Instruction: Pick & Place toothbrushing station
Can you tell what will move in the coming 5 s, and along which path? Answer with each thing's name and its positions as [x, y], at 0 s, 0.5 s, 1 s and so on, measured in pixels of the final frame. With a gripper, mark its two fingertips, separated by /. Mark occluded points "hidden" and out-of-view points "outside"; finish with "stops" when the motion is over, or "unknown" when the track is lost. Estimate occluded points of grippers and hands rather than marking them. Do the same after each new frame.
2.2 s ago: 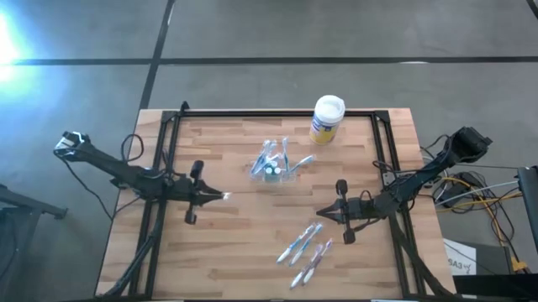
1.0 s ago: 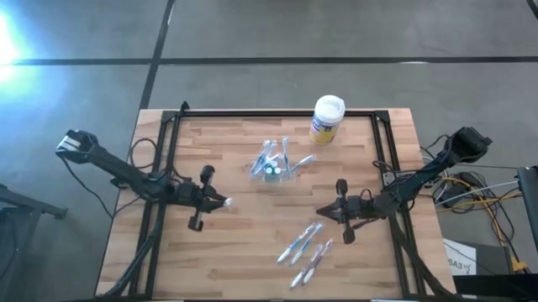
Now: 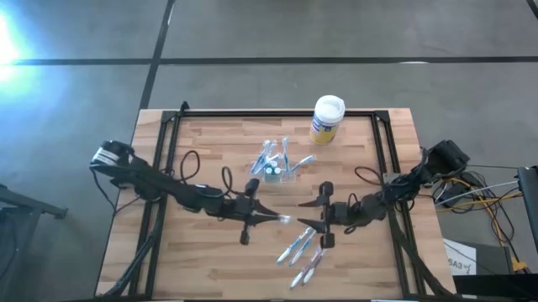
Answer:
purple and white toothbrush: [273, 218] [285, 217] [291, 216] [295, 218] [311, 216] [331, 207] [335, 199] [329, 190] [308, 176] [295, 161] [288, 161]
robot's left gripper: [280, 216]/[280, 217] [294, 216]/[294, 216] [296, 214]/[295, 214] [295, 212]/[294, 216] [262, 203]/[261, 211] [236, 197]/[235, 198] [234, 196]/[234, 196] [235, 192]/[235, 194] stops
robot's right gripper: [298, 218]/[299, 206] [296, 221]/[296, 208] [295, 218]/[295, 209] [295, 215]/[295, 214] [310, 216]/[310, 215] [336, 204]/[336, 204] [340, 193]/[340, 193] [335, 184]/[335, 184] [306, 169]/[306, 169] [296, 152]/[296, 152] [289, 156]/[290, 155]

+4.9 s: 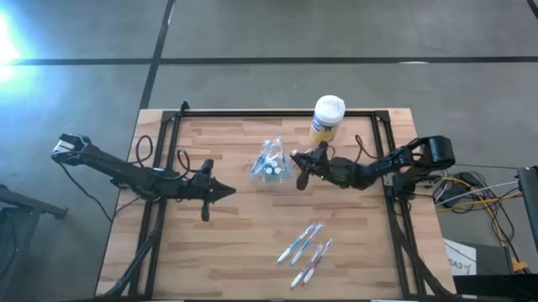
robot's left gripper: [236, 190]/[236, 191] [236, 190]/[236, 191] [236, 190]/[236, 191] [236, 194]/[236, 194] [253, 209]/[253, 210] [283, 242]/[283, 243] [296, 230]/[298, 239] [300, 230]/[302, 240] [298, 226]/[299, 235] [299, 230]/[299, 231] [294, 221]/[294, 221]
robot's right gripper: [290, 155]/[291, 154] [287, 156]/[291, 151] [298, 171]/[299, 161] [341, 176]/[340, 175] [335, 185]/[335, 185] stops

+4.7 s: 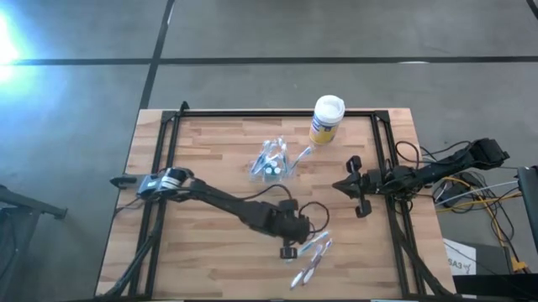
teal and white toothbrush: hidden [241, 202] [233, 198] [220, 192] [214, 185] [229, 164] [246, 154] [251, 154] [257, 155] stops
robot's left gripper: [301, 231]/[301, 231] [275, 207]/[275, 207] [224, 187]/[224, 187] [218, 186]/[218, 186] [216, 186]/[216, 186] [229, 164]/[229, 164] [247, 149]/[247, 149] [267, 149]/[267, 149] [265, 150]/[265, 150] [258, 154]/[258, 155] [256, 157]/[256, 157]

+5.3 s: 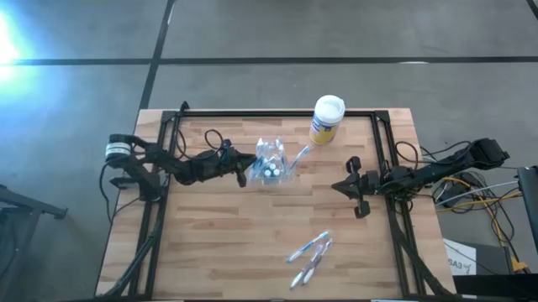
blue and white toothbrush: [307, 247] [307, 247] [307, 247] [307, 247] [307, 247] [307, 247] [306, 238] [306, 228] [305, 218] [270, 206] [256, 196]
purple and white toothbrush: [317, 263] [317, 263] [317, 263] [317, 263] [317, 263] [317, 263] [316, 270] [314, 278] [313, 287] stops
robot's left gripper: [256, 155]/[257, 158] [257, 154]/[259, 165] [250, 172]/[249, 181] [262, 208]/[262, 209] [294, 237]/[293, 240] [311, 237]/[311, 249] [310, 234]/[309, 246] [307, 234]/[307, 234] [305, 215]/[305, 215] [266, 206]/[266, 206] [254, 193]/[254, 193]

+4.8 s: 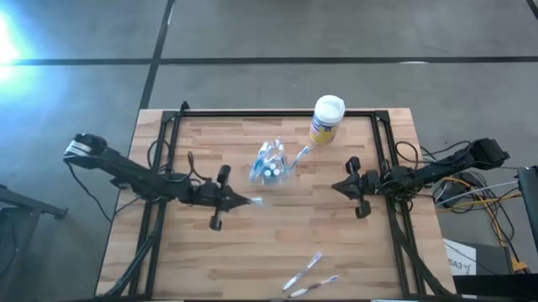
blue and white toothbrush: [248, 201] [267, 188] [280, 195] [286, 199] [290, 200] [293, 201] [311, 198] [328, 193] [337, 186] [339, 180] [329, 173]
robot's left gripper: [251, 201]/[251, 201] [267, 188]/[267, 188] [283, 194]/[283, 194] [287, 197]/[287, 197] [291, 201]/[291, 201] [291, 201]/[291, 201] [276, 199]/[275, 205] [244, 198]/[244, 198] [233, 194]/[233, 195] [234, 189]/[234, 190] [234, 187]/[234, 188]
robot's right gripper: [332, 187]/[332, 187] [327, 191]/[326, 189] [305, 202]/[303, 189] [297, 203]/[295, 190] [292, 204]/[290, 192] [292, 199]/[292, 199] [304, 200]/[304, 200] [334, 185]/[334, 185] [340, 181]/[340, 181] [338, 175]/[338, 174] [331, 169]/[331, 169]

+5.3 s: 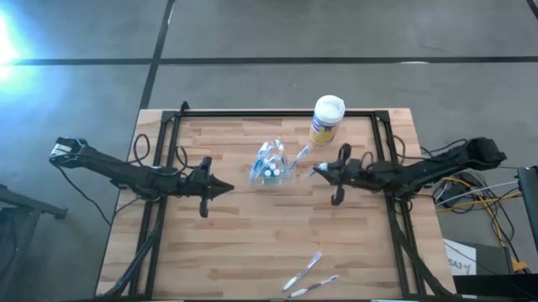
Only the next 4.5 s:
blue and white toothbrush: [317, 170] [295, 161] [287, 165] [285, 168] [289, 169] stops
robot's left gripper: [234, 187]/[234, 187] [233, 188]/[233, 189] [233, 188]/[233, 189] [233, 188]/[233, 189] [233, 188]/[233, 189] [233, 188]/[233, 189] [233, 191]/[233, 191] [234, 197]/[233, 197] [250, 209]/[250, 210] [280, 239]/[280, 240]
robot's right gripper: [315, 167]/[315, 167] [292, 156]/[292, 155] [284, 160]/[284, 160] [283, 162]/[283, 162] [284, 163]/[286, 156] [301, 171]/[302, 161] [340, 187]/[339, 187] [344, 184]/[344, 184] [348, 184]/[348, 184] [344, 179]/[344, 179]

